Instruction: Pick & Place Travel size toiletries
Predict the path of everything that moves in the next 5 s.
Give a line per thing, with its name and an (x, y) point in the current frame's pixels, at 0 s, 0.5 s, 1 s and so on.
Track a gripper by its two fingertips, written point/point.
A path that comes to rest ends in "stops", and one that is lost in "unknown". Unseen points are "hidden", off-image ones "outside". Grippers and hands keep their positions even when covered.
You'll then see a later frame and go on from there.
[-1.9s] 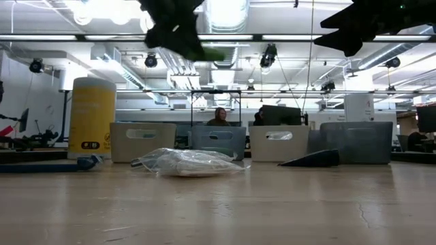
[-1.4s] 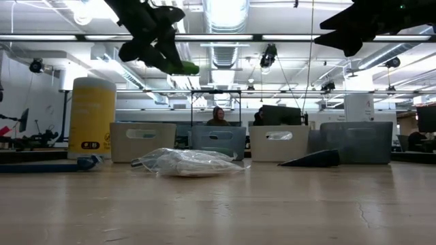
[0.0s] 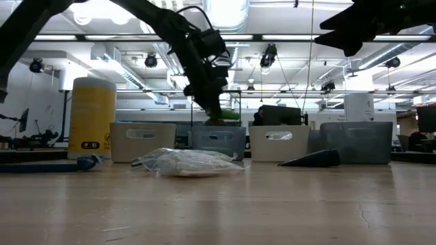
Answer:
robot's left gripper: (215, 116)/(220, 116) (201, 139)/(205, 140) (202, 137)/(208, 140) (219, 105)/(227, 105) (242, 69)/(250, 65) (251, 67)/(259, 60) (248, 72)/(257, 62) (232, 71)/(240, 61) (203, 57)/(211, 46) (199, 53)/(207, 42) (199, 53)/(207, 42)
robot's right gripper: (321, 27)/(315, 41) (322, 26)/(315, 42) (322, 25)/(314, 43) (322, 26)/(314, 42) (321, 27)/(315, 41) (317, 19)/(314, 40) (353, 57)/(350, 77) outside outside outside outside

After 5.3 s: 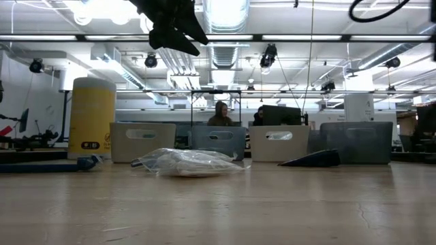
green toiletry container: hidden hidden (344, 165) (284, 165) (208, 165) (208, 165) (208, 165) (208, 165) (208, 165) (208, 165) (210, 160)
clear bag of cotton balls: (189, 163) (189, 163) (189, 163) (178, 163) (137, 163) (137, 163) (137, 163) (137, 163) (136, 162) stops
robot's left gripper: (199, 53)/(207, 42) (199, 53)/(207, 42) (199, 53)/(207, 42) (198, 48)/(205, 37) (180, 29)/(184, 16) (180, 31)/(183, 16) (196, 52)/(196, 35) (228, 71)/(205, 69) (247, 116)/(215, 122) (227, 146)/(191, 151) (216, 170)/(180, 177)
robot's right gripper: outside outside (399, 173)/(384, 171) (301, 167)/(291, 166) (244, 117)/(237, 122) (284, 34)/(276, 48) (336, 10)/(323, 23) outside outside outside outside

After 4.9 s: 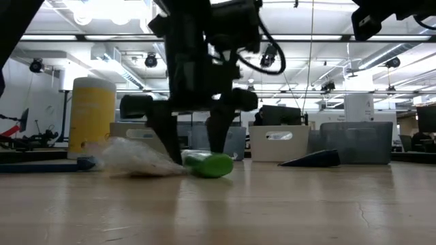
green toiletry container: (208, 165) (219, 141) (229, 117) (246, 55) (251, 43) (237, 66) (225, 78) hidden hidden hidden hidden
clear bag of cotton balls: (135, 159) (141, 161) (148, 163) stops
robot's left gripper: (217, 165)/(181, 171) (219, 165)/(197, 170) (223, 136)/(207, 138) (242, 55)/(237, 51) (252, 49)/(252, 46) (229, 78)/(232, 77) (218, 90)/(221, 90) (211, 128)/(214, 129) (209, 143)/(212, 145) (209, 137)/(214, 139) (222, 94)/(225, 95)

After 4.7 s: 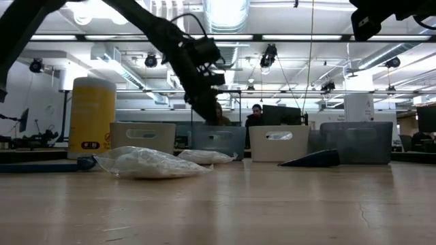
clear bag with white contents: (205, 157) (205, 157) (205, 157) (207, 157) (208, 157) (223, 134) (242, 106) (260, 78) (268, 74) (275, 95) (278, 121)
robot's left gripper: (213, 123)/(218, 125) (223, 85)/(224, 85) (214, 110)/(209, 108) (207, 137)/(202, 137) (210, 158)/(206, 161) (209, 160)/(207, 161) (227, 132)/(226, 132) (260, 73)/(260, 73) (269, 64)/(269, 64) (277, 92)/(277, 92) (282, 100)/(283, 101)

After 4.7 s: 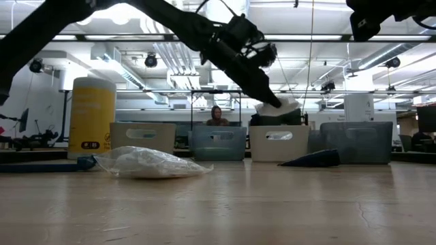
clear bag with white contents: (278, 108) (278, 129) (279, 138) stops
clear bag of cotton balls: (149, 163) (149, 163) (149, 163) (149, 163) (149, 163) (149, 163) (149, 163) (150, 165) (151, 163) (152, 159) (154, 155)
robot's left gripper: (280, 102)/(280, 102) (281, 100)/(283, 103) (273, 100)/(277, 104) (271, 91)/(273, 94) (257, 81)/(252, 82) (200, 97)/(186, 90) (145, 138)/(145, 127) (139, 158)/(153, 142) (137, 177)/(151, 171) (145, 177)/(148, 176) (147, 174)/(147, 174)

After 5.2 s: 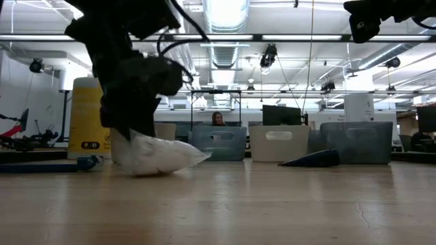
clear bag of cotton balls: (157, 154) (215, 54) hidden (241, 3) (231, 32) (240, 58) (258, 81) (275, 105) (281, 112) (280, 107) (279, 102)
robot's left gripper: (154, 158)/(155, 158) (209, 60)/(209, 60) outside (234, 10)/(234, 10) (224, 41)/(224, 41) (231, 52)/(231, 52) (265, 87)/(265, 86) (278, 108)/(278, 108) (275, 113)/(276, 113) (269, 116)/(275, 113) (272, 93)/(279, 89)

